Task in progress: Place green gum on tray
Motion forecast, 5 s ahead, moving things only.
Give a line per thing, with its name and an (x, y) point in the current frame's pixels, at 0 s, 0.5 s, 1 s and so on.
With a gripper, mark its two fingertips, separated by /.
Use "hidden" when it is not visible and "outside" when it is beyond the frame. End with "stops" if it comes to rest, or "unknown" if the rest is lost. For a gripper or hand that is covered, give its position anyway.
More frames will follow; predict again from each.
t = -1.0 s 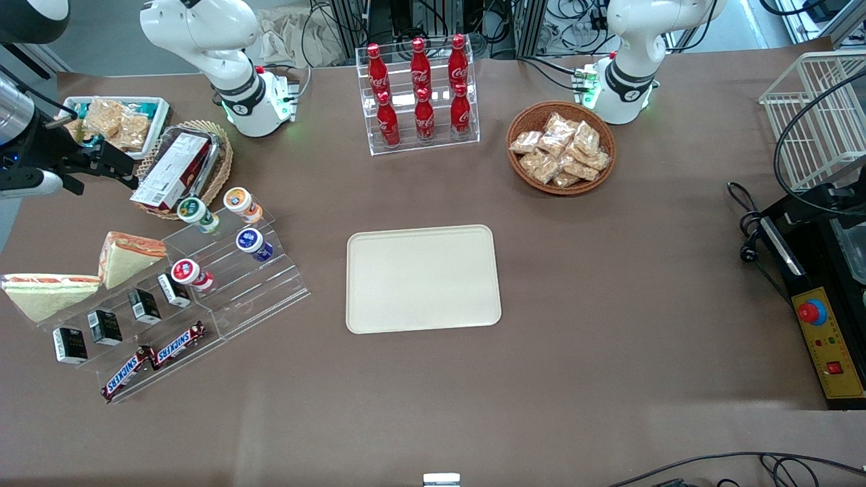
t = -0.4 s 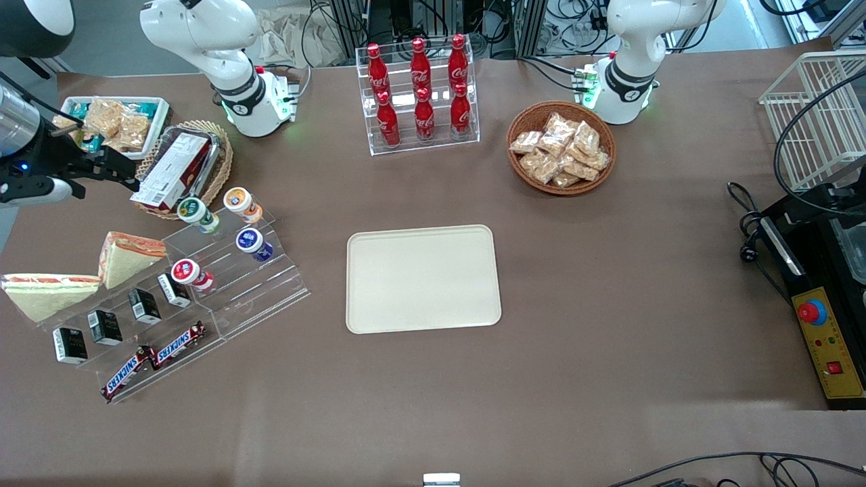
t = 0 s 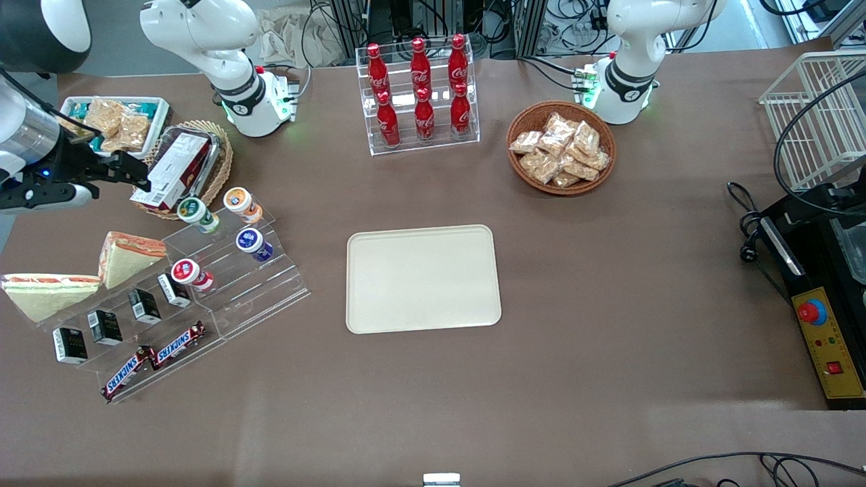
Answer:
green-lidded gum bottle: (198, 214) (198, 214) (198, 214) (198, 214) (198, 214) (198, 214) (185, 213) (165, 201) (204, 205) (313, 215) (344, 230)
gripper: (102, 194)/(149, 188) (134, 196)/(176, 191) (154, 209)/(194, 204) (168, 215)/(205, 210) (173, 214)/(209, 210) (183, 214)/(206, 212) (175, 211)/(199, 209) (127, 191)/(155, 189) (191, 194)/(219, 196) (306, 204)/(332, 212) (353, 234)/(375, 243)

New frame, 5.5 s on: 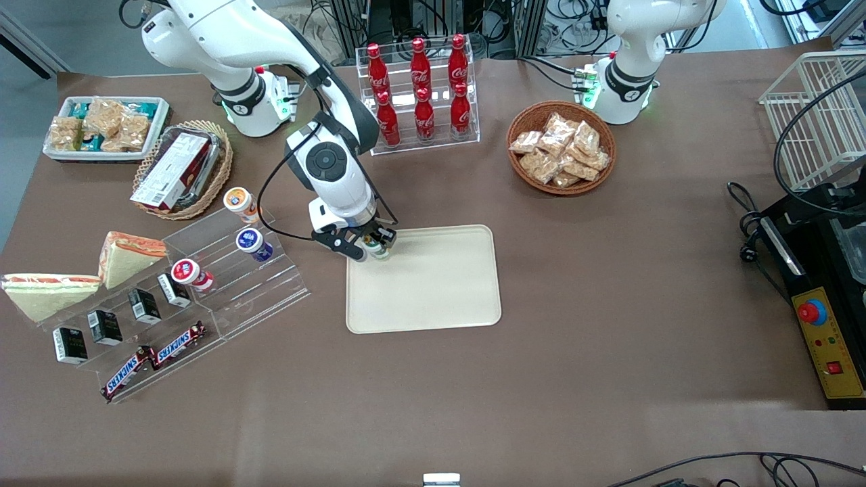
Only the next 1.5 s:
gripper: (368, 238)/(387, 246) (365, 239)/(385, 248) (360, 240)/(390, 254) (352, 224)/(388, 237)

